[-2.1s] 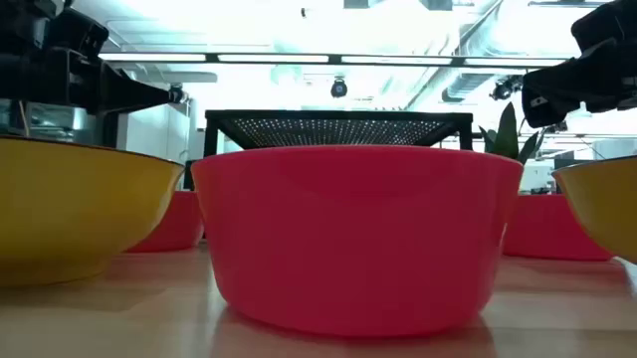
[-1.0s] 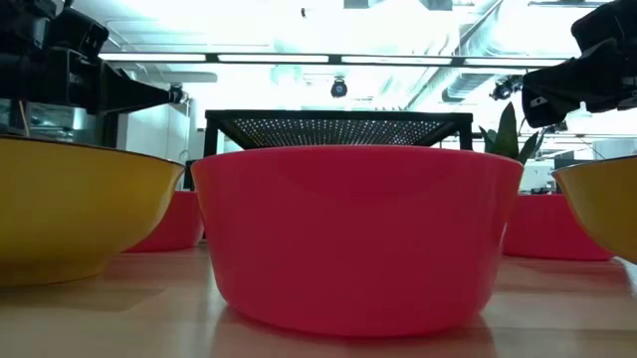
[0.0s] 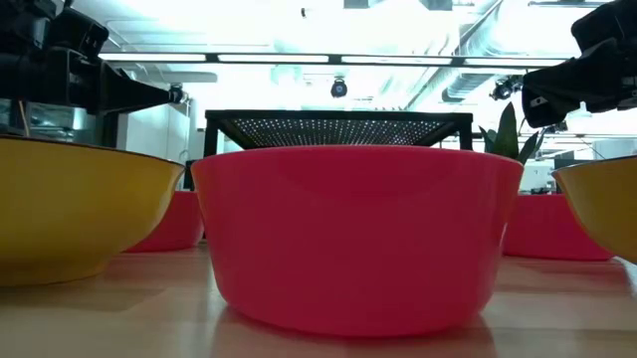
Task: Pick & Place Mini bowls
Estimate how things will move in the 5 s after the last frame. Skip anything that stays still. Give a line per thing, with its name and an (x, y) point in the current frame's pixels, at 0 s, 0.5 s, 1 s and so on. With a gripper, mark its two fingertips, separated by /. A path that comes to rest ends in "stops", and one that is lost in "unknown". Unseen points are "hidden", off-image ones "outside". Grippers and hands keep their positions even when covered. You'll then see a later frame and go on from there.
robot's right gripper: (526, 81)/(526, 81) (526, 81)/(526, 81) (526, 81)/(526, 81) (526, 81)/(526, 81) (526, 81)/(526, 81) (526, 79)/(526, 79) (524, 52)/(524, 52) (518, 56)/(518, 56) (528, 67)/(528, 67) (548, 85)/(548, 85) (560, 102)/(559, 106)

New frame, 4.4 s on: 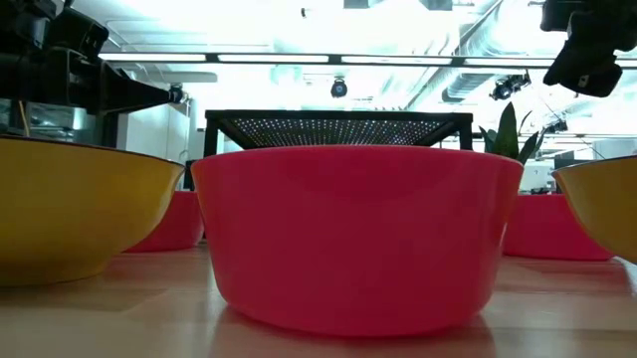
red plastic bowl: (559, 227) (559, 227) (559, 227) (559, 227) (559, 227) (559, 227) (559, 227) (559, 227) (559, 227) (565, 228) (554, 181)
robot's right gripper: (546, 83)/(546, 83) (557, 99)/(557, 100) (558, 133)/(564, 146) (555, 180)/(574, 190) (600, 206)/(628, 214) (591, 219)/(624, 225) (603, 208)/(622, 212) (596, 209)/(612, 213) (601, 215)/(616, 218) (604, 216)/(609, 217) (604, 205)/(605, 205)

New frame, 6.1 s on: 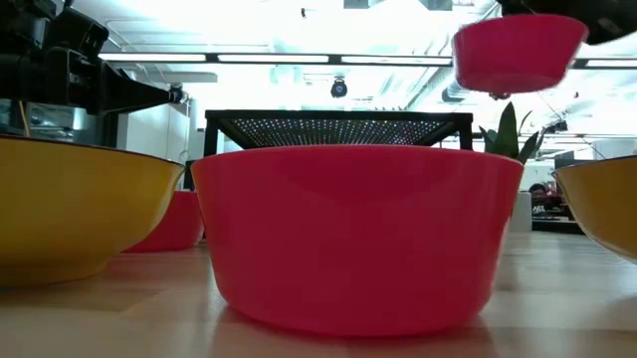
red plastic bowl: (519, 54) (480, 69) (442, 84) (403, 98) (394, 103) stops
robot's right gripper: (547, 63)/(547, 63) (461, 58)/(461, 58) (426, 92)/(426, 92) (430, 100)/(430, 100) (420, 108)/(421, 108) (417, 106)/(425, 110) (443, 78)/(452, 83) (475, 44)/(483, 52) (620, 50)/(625, 60) outside outside

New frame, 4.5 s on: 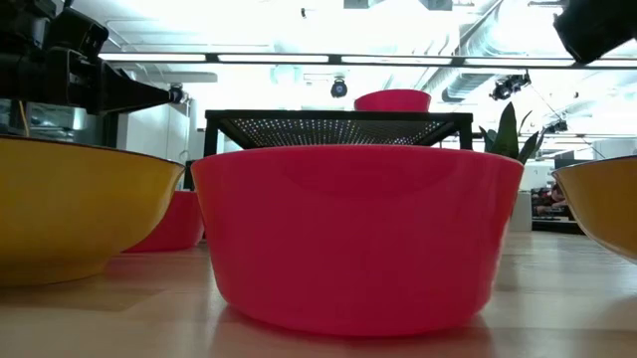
yellow bowl with dark rim: (635, 213) (635, 213) (635, 213) (635, 213) (624, 155) (611, 97) (436, 0) (344, 9) (286, 51) (290, 86) (291, 91)
robot's right gripper: outside outside outside outside outside outside outside (369, 5)/(369, 5) (311, 64)/(311, 64) (320, 94)/(320, 94) (323, 103)/(323, 103)

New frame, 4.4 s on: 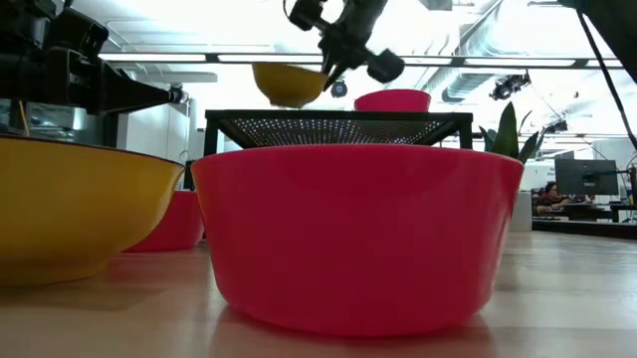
yellow bowl with dark rim: (290, 85) (291, 90) (292, 96) (294, 101) stops
robot's right gripper: (320, 88)/(320, 88) (323, 103)/(323, 103) (322, 103)/(324, 104) (325, 104)/(327, 105) (325, 104)/(328, 106) (324, 103)/(329, 107) (323, 104)/(332, 109) (330, 97)/(341, 102) (341, 66)/(352, 73) (390, 14)/(394, 26) outside

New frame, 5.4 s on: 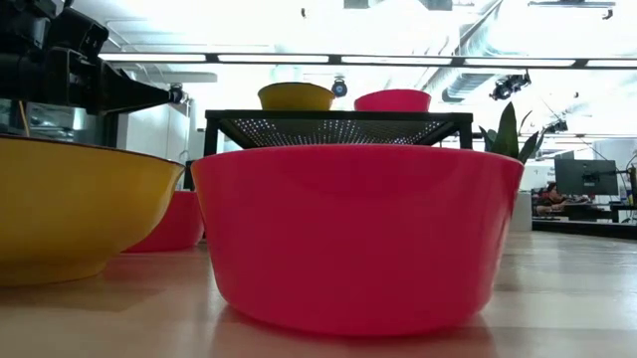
red plastic bowl: (356, 239) (356, 239) (356, 239) (341, 237) (333, 237) (339, 236) (363, 214) (377, 112) (395, 14) (387, 0) (381, 0)
robot's right gripper: outside (439, 31)/(397, 53) (503, 114)/(439, 129) (518, 190)/(452, 191) (514, 216)/(451, 212) (500, 216)/(444, 212) (479, 214)/(477, 214) (473, 45)/(472, 45) outside outside outside

